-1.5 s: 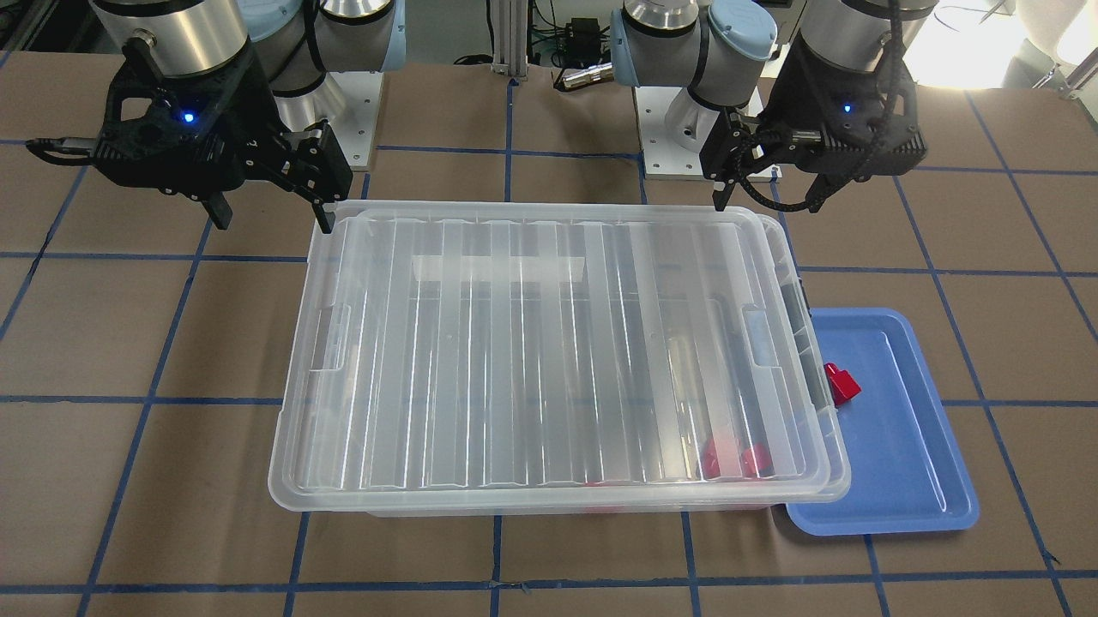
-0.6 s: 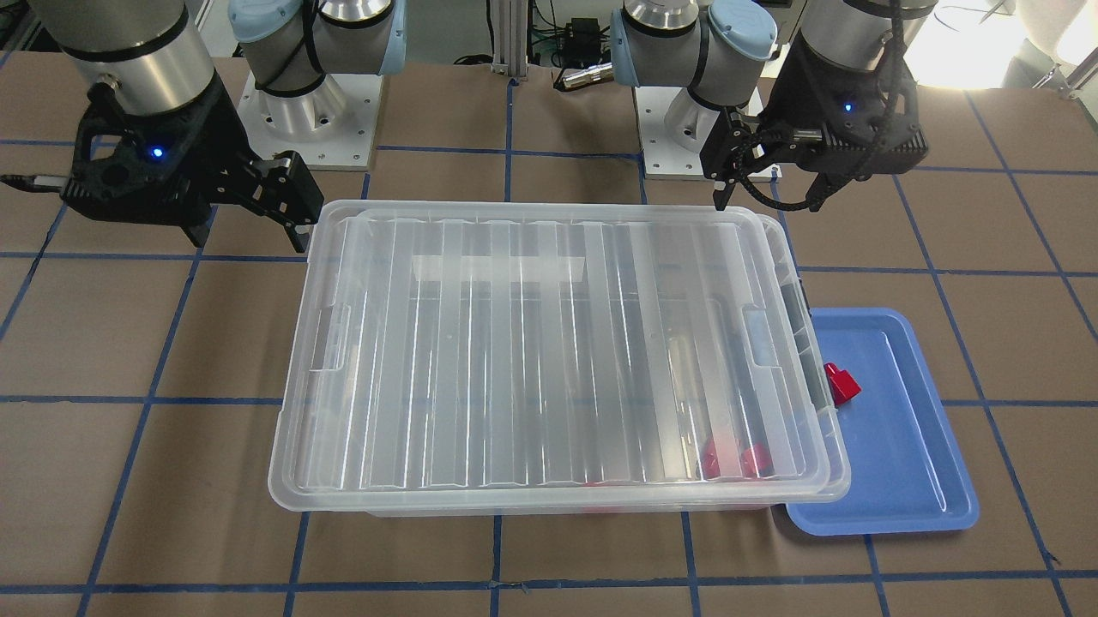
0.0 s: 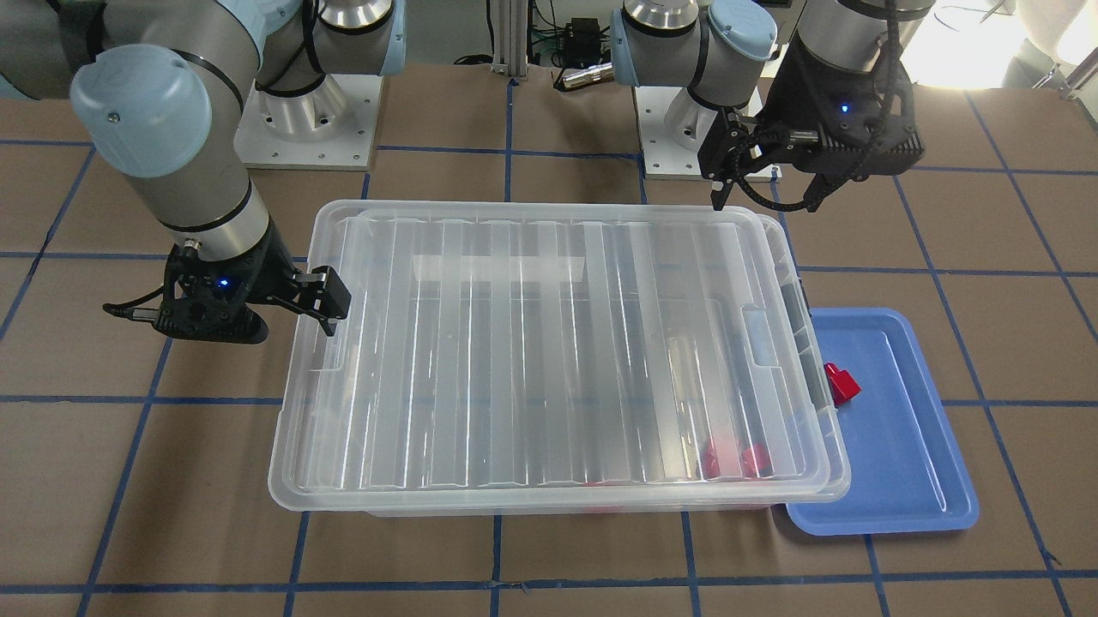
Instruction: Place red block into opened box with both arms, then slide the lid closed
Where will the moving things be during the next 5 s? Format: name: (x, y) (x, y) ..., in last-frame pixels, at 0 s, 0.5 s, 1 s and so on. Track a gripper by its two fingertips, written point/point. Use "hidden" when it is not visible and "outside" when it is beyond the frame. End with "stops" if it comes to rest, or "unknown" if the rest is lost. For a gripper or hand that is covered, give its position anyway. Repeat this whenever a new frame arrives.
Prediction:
clear plastic lid: (554, 351) (516, 351) (477, 351) (440, 351) (412, 351) (383, 351) (374, 351) stops
red block: (841, 384) (841, 384) (841, 384) (841, 384) (841, 384) (841, 384) (841, 384) (841, 384) (862, 379) (878, 341) (792, 326)
robot's left gripper: (803, 208)/(718, 207) (811, 220)/(727, 219) (879, 273)/(802, 270) (912, 334)/(846, 333) (908, 360)/(850, 362) (879, 369)/(829, 377) (868, 376)/(823, 389) (855, 380)/(820, 392) (860, 382)/(842, 388) (904, 346)/(882, 351) (785, 314)/(759, 315)
robot's right gripper: (329, 325)/(253, 321) (310, 334)/(233, 327) (264, 336)/(182, 325) (200, 338)/(117, 326) (151, 333)/(67, 321) (140, 330)/(54, 317) (171, 313)/(89, 302) (285, 236)/(198, 224) (334, 206)/(250, 190) (324, 208)/(240, 189) (323, 209)/(239, 190)

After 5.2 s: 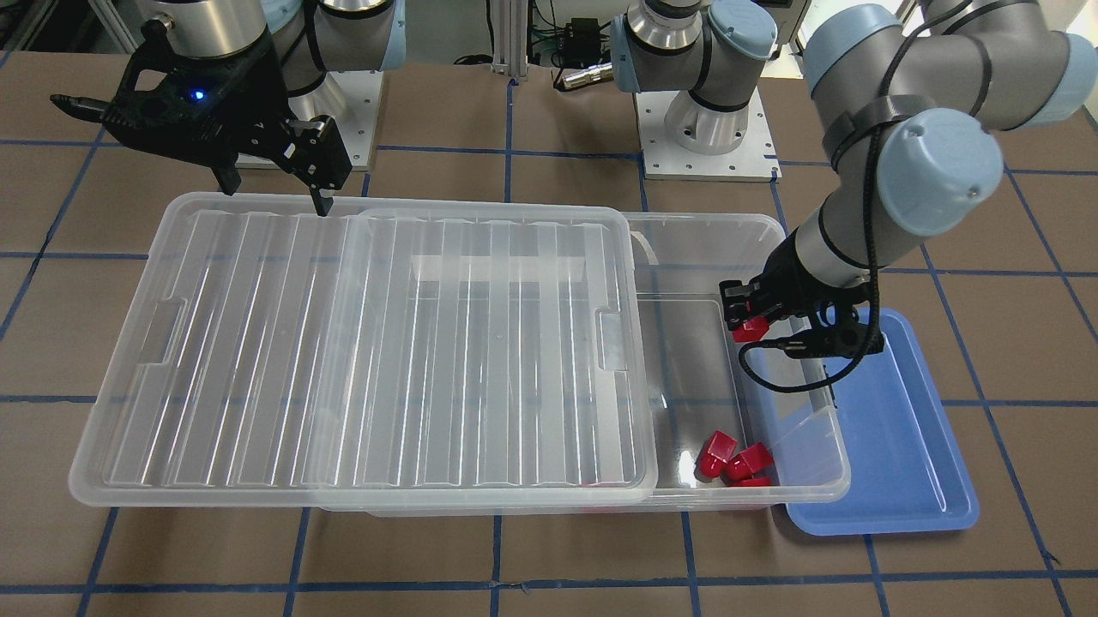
clear plastic lid: (374, 351) (374, 351) (374, 351) (374, 351) (374, 351) (374, 351) (374, 351) (374, 351) (416, 351) (475, 351) (508, 351)
red block: (750, 324) (723, 330) (698, 336) (692, 344) (686, 351) stops
robot's left gripper: (759, 321)/(734, 323) (723, 336)/(700, 338) (706, 335)/(685, 337) (720, 346)/(683, 349) (760, 323)/(694, 328) (792, 273)/(717, 277) (791, 245)/(711, 245) (793, 244)/(711, 238) (802, 239)/(719, 230) stops
robot's right gripper: (323, 209)/(238, 189) (321, 208)/(237, 189) (316, 209)/(231, 191) (314, 210)/(228, 193) (231, 219)/(142, 202) (47, 220)/outside (35, 248)/outside (96, 284)/(22, 275) (147, 306)/(76, 298) (210, 316)/(138, 308) (283, 318)/(210, 311)

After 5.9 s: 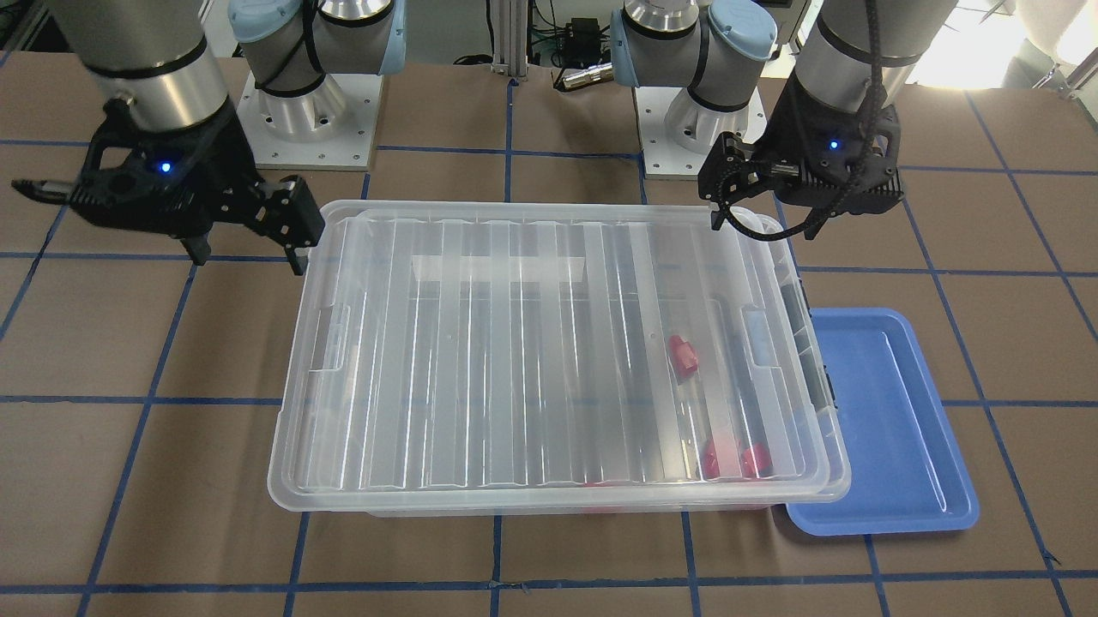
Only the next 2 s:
robot's right gripper: (296, 270)/(208, 262) (346, 230)/(253, 222) stops

